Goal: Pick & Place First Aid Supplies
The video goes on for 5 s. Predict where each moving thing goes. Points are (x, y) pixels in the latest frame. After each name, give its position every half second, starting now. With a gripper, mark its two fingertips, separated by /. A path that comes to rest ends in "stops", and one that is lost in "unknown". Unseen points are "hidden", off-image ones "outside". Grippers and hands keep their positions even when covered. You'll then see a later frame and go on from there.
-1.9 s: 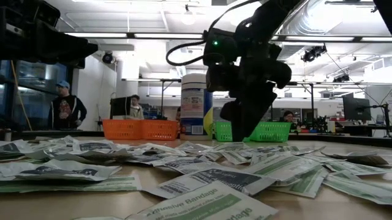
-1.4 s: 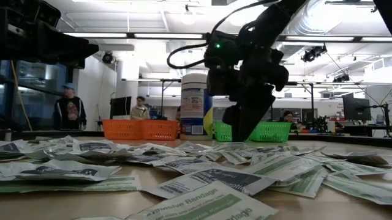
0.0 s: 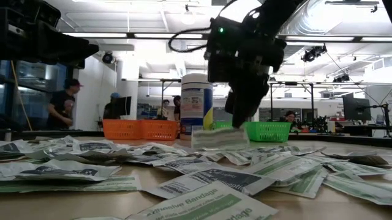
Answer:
green-striped bandage packet: (220, 139) (229, 129) (226, 128) (223, 127) (223, 137) (227, 144) (230, 145) (230, 145) (230, 145) (224, 144) (220, 145)
green-striped bandage packet: (235, 157) (235, 157) (235, 157) (235, 157) (235, 157) (235, 157) (235, 157) (235, 157) (235, 157) (231, 157) (226, 156)
robot's right gripper: (235, 124)/(235, 124) (238, 110)/(238, 110) (227, 105)/(227, 105) (224, 103)/(224, 103) (223, 124)/(223, 124) (226, 135)/(226, 135) (238, 135)/(231, 140) (223, 136)/(211, 135) (207, 143)/(197, 142) (205, 156)/(198, 151) (206, 162)/(203, 159)

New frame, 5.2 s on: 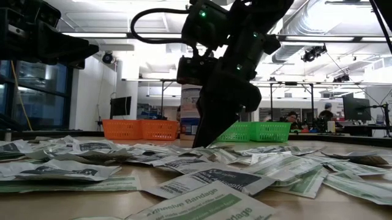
white first aid packet: (202, 150) (202, 136) (202, 112) (211, 77) (241, 90) (266, 99) (268, 105) (262, 118) (263, 125) (261, 134) (255, 135)
green plastic basket: (270, 131) (270, 131) (270, 131) (270, 131) (270, 131) (270, 131) (270, 131) (270, 131) (270, 131) (268, 132) (262, 132)
green plastic basket: (233, 131) (233, 131) (233, 131) (233, 131) (233, 131) (233, 131) (233, 131) (233, 131) (233, 131) (230, 131) (223, 131)
robot's right gripper: (209, 164)/(207, 161) (211, 163)/(211, 162) (198, 108)/(198, 108) (190, 74)/(190, 74) (237, 97)/(237, 97) (256, 103)/(256, 103) (261, 111)/(261, 111) (253, 121)/(253, 121) (254, 124)/(257, 125) (247, 120)/(256, 123) (254, 112)/(261, 113)

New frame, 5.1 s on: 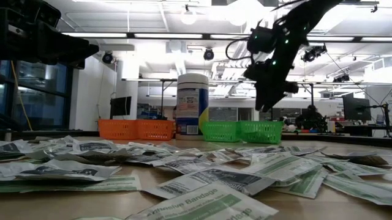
robot's right gripper: (257, 110)/(264, 111) (263, 97)/(266, 99) (239, 103)/(249, 111) (228, 128)/(242, 136) (216, 111)/(230, 115) (207, 130)/(225, 129) (208, 140)/(228, 136) (211, 149)/(230, 144) (215, 151)/(227, 148) (211, 150)/(220, 148) (208, 130)/(224, 128)

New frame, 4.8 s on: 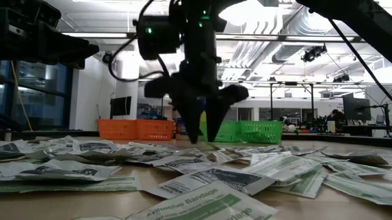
green-striped bandage packet: (225, 145) (225, 145) (225, 145) (225, 145) (225, 145) (225, 145) (222, 145) (219, 145) (220, 121) (250, 94) (267, 104)
robot's right gripper: (201, 140)/(216, 138) (207, 141)/(225, 137) (205, 143)/(222, 139) (208, 144)/(225, 139) (210, 145)/(226, 141) (206, 157)/(222, 152) (208, 161)/(216, 159) (209, 156)/(209, 156) (222, 108)/(222, 108) (255, 88)/(255, 88) (271, 100)/(271, 100)

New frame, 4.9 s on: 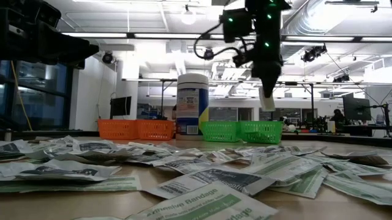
green-striped bandage packet: (266, 99) (270, 125) (267, 125) (265, 122) (263, 133) (263, 133) (263, 133) (263, 133) (263, 133) (263, 133) hidden
robot's right gripper: (270, 96)/(270, 96) (271, 118)/(271, 118) (269, 119)/(269, 118) (267, 115)/(270, 111) (266, 115)/(272, 113) (262, 112)/(269, 113) (266, 91)/(272, 93) (281, 83)/(293, 92) (248, 110)/(268, 123) (235, 135)/(257, 147) (228, 138)/(250, 151)

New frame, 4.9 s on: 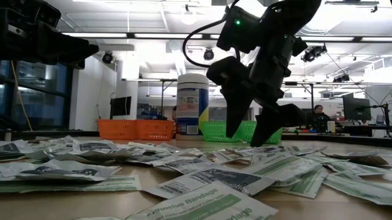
green-striped bandage packet: (225, 156) (224, 155) (217, 154) (213, 153) (208, 152) (210, 124) (213, 97) (232, 96) (250, 96) (263, 108) (265, 122)
robot's right gripper: (229, 139)/(251, 151) (218, 139)/(241, 155) (204, 133)/(225, 151) (201, 143)/(218, 156) (215, 155)/(216, 155) (218, 127)/(218, 127) (231, 81)/(231, 81) (254, 69)/(254, 69) (263, 80)/(263, 80) (271, 94)/(271, 94) (265, 112)/(265, 112)

